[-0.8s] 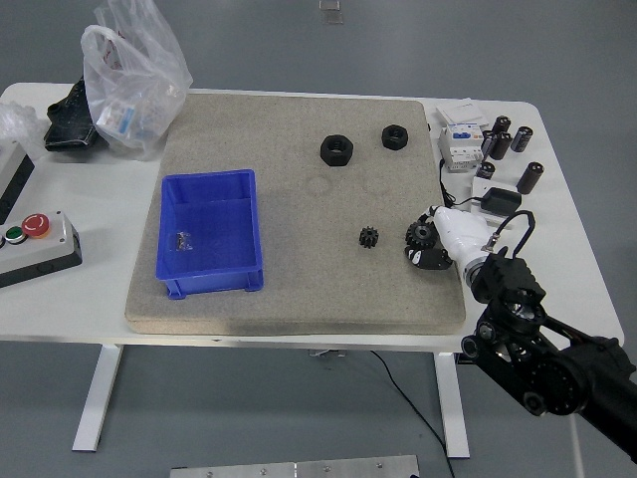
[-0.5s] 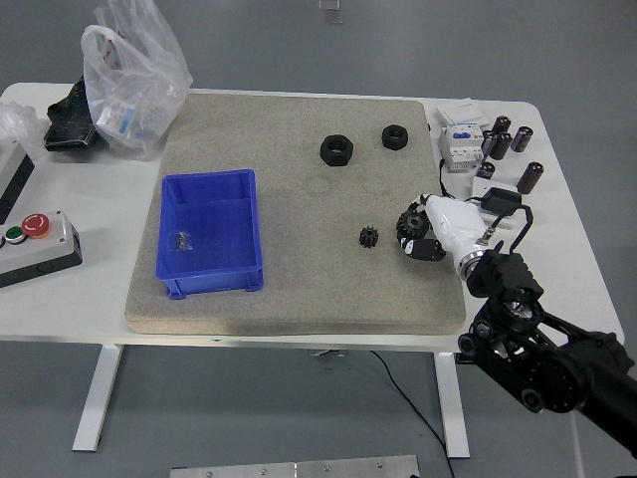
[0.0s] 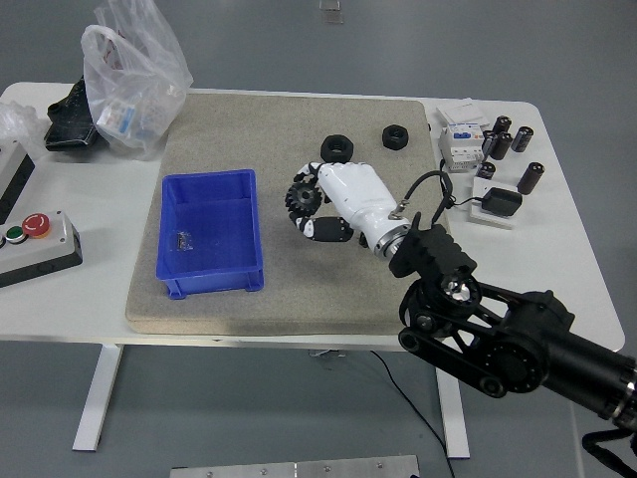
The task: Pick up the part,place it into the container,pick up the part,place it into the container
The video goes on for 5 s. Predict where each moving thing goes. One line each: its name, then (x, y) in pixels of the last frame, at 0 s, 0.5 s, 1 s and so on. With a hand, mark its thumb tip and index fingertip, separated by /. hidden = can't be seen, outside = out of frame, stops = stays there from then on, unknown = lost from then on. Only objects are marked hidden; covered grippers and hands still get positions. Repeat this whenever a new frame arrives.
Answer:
large black gear: (303, 199) (229, 241) (216, 244) (208, 241) (205, 240) (211, 241) (227, 245) (234, 247) stops
small black gear: (368, 237) (368, 237) (368, 237) hidden hidden (368, 237) (369, 237) (362, 230) (268, 223) (231, 242) (198, 264)
white and black robot hand: (292, 214)/(296, 183) (225, 261)/(218, 222) (218, 264)/(208, 225) (258, 224)/(250, 188) (312, 225)/(316, 188) (348, 246)/(360, 209) (355, 251)/(363, 224) (356, 238)/(358, 220) (264, 236)/(260, 210) (229, 256)/(223, 228) (236, 255)/(220, 207)

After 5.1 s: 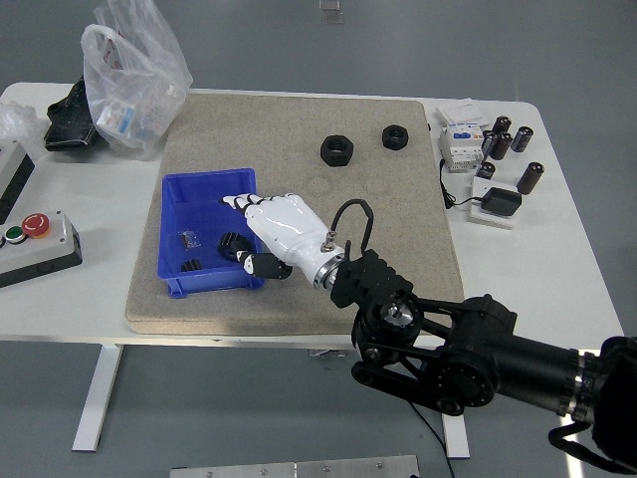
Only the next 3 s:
white and black robot hand: (239, 254)/(220, 200) (315, 172)/(316, 132) (433, 142)/(442, 114) (522, 137)/(529, 123) (554, 137)/(556, 127) (565, 136)/(569, 123) (559, 150)/(572, 119)

